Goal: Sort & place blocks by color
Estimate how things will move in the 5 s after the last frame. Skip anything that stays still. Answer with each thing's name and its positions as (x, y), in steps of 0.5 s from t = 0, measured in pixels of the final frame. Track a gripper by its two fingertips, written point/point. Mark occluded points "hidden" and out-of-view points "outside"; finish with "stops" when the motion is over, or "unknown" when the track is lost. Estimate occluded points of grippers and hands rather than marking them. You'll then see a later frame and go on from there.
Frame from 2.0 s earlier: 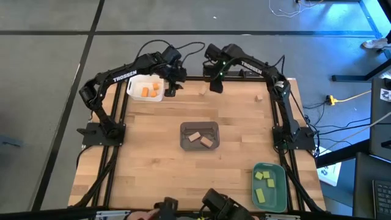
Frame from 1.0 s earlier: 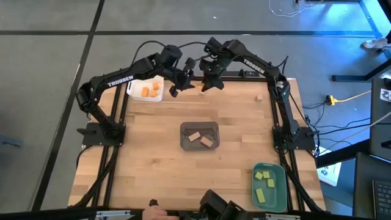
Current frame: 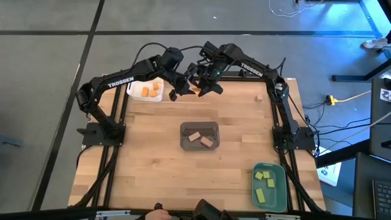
orange block: (197, 90) (198, 90) (199, 91) (198, 88) (200, 86) (197, 88) (190, 90) (191, 99) (175, 89) (165, 84) (158, 81)
robot's left gripper: (200, 86)/(197, 92) (202, 89)/(198, 94) (201, 93)/(200, 93) (195, 83)/(194, 85) (185, 71)/(184, 73) (183, 73)/(182, 75) (180, 74)/(180, 76) (179, 74)/(179, 76) (176, 70)/(176, 72) (164, 63)/(164, 65) (163, 64)/(164, 66)
robot's right gripper: (198, 96)/(196, 93) (199, 97)/(197, 94) (200, 98)/(198, 95) (200, 96)/(198, 92) (200, 92)/(199, 88) (201, 91)/(200, 87) (191, 95)/(190, 91) (189, 102)/(190, 98) (174, 93)/(174, 88) (163, 88)/(164, 84) (156, 85)/(156, 81)

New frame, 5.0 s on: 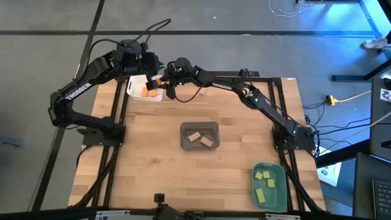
orange block: (158, 81) (157, 79) (149, 84) (137, 92) stops
robot's left gripper: (163, 64)/(164, 66) (163, 64)/(164, 66) (163, 64)/(164, 66) (162, 65)/(163, 67) (159, 65)/(160, 67) (170, 70)/(171, 72) (177, 76)/(178, 77) (179, 74)/(179, 75) (182, 72)/(183, 74) (196, 74)/(197, 75) (202, 85)/(203, 86)
robot's right gripper: (156, 85)/(156, 81) (155, 82)/(156, 78) (155, 83)/(156, 77) (157, 79)/(158, 74) (188, 71)/(190, 65) (226, 69)/(231, 65) (246, 82)/(251, 79) (257, 93)/(262, 91) stops

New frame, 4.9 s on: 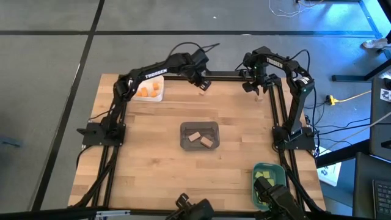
robot's left gripper: (201, 82)/(202, 83) (205, 84)/(208, 85) (204, 82)/(210, 86) (202, 79)/(209, 82) (206, 77)/(213, 79) (203, 86)/(209, 88) (199, 90)/(206, 92) (203, 88)/(210, 90) (201, 87)/(207, 89) (202, 89)/(209, 90) (199, 86)/(205, 88)
robot's right gripper: (258, 96)/(264, 94) (258, 96)/(264, 94) (258, 96)/(264, 94) (258, 95)/(263, 93) (256, 94)/(262, 92) (256, 94)/(261, 92) (256, 94)/(261, 92) (254, 92)/(260, 91) (255, 92)/(260, 91) (254, 92)/(259, 90) (240, 88)/(243, 85)

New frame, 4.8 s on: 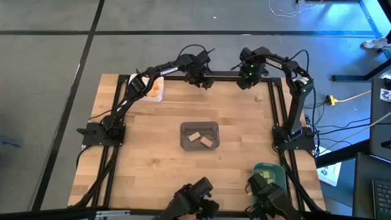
plain wooden block: (203, 90) (203, 90) (202, 90) (201, 90) (198, 90) (195, 89) (194, 89) (194, 89) (194, 89) (194, 89) (186, 92)
robot's left gripper: (201, 87)/(208, 89) (190, 83)/(196, 86) (184, 73)/(190, 77) (181, 68)/(187, 73) (180, 68)/(186, 73) (177, 70)/(184, 73) (187, 79)/(195, 81) (193, 85)/(200, 84) (195, 86)/(202, 85) (193, 89)/(200, 89) (181, 96)/(188, 97)
robot's right gripper: (248, 89)/(253, 87) (221, 78)/(224, 74) (210, 82)/(213, 78) (211, 89)/(213, 85) (202, 91)/(202, 86) (206, 85)/(208, 80) (215, 69)/(217, 63) stops

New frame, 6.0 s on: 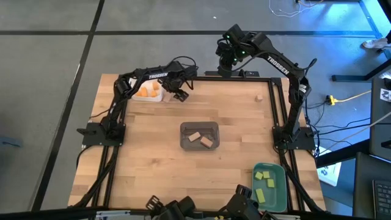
plain wooden block: (168, 97) (166, 98) (165, 98) (166, 99) (167, 100) hidden hidden (209, 124) (208, 126) stops
robot's left gripper: (168, 91)/(174, 97) (164, 96)/(170, 100) (165, 95)/(171, 99) (168, 98)/(173, 102) (170, 100)/(172, 102) (180, 96)/(182, 99) (199, 110)/(200, 113) (203, 129)/(203, 132) stops
robot's right gripper: (218, 68)/(220, 63) (218, 68)/(220, 63) (218, 68)/(220, 63) (218, 68)/(220, 63) (218, 69)/(220, 63) (229, 69)/(231, 63) (241, 74)/(243, 68) (247, 72)/(249, 66) stops

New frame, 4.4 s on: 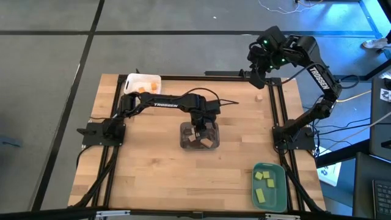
robot's left gripper: (201, 127)/(202, 131) (203, 126)/(203, 131) (204, 128)/(204, 133) (203, 127)/(204, 132) (203, 126)/(204, 131) (204, 126)/(204, 130) (198, 117)/(198, 121) (191, 100)/(192, 104) stops
robot's right gripper: (247, 74)/(250, 68) (247, 75)/(249, 68) (247, 75)/(249, 68) (247, 75)/(250, 68) (247, 75)/(250, 68) (247, 75)/(250, 68) (247, 78)/(250, 72) (254, 90)/(259, 87) (258, 97)/(262, 94) stops

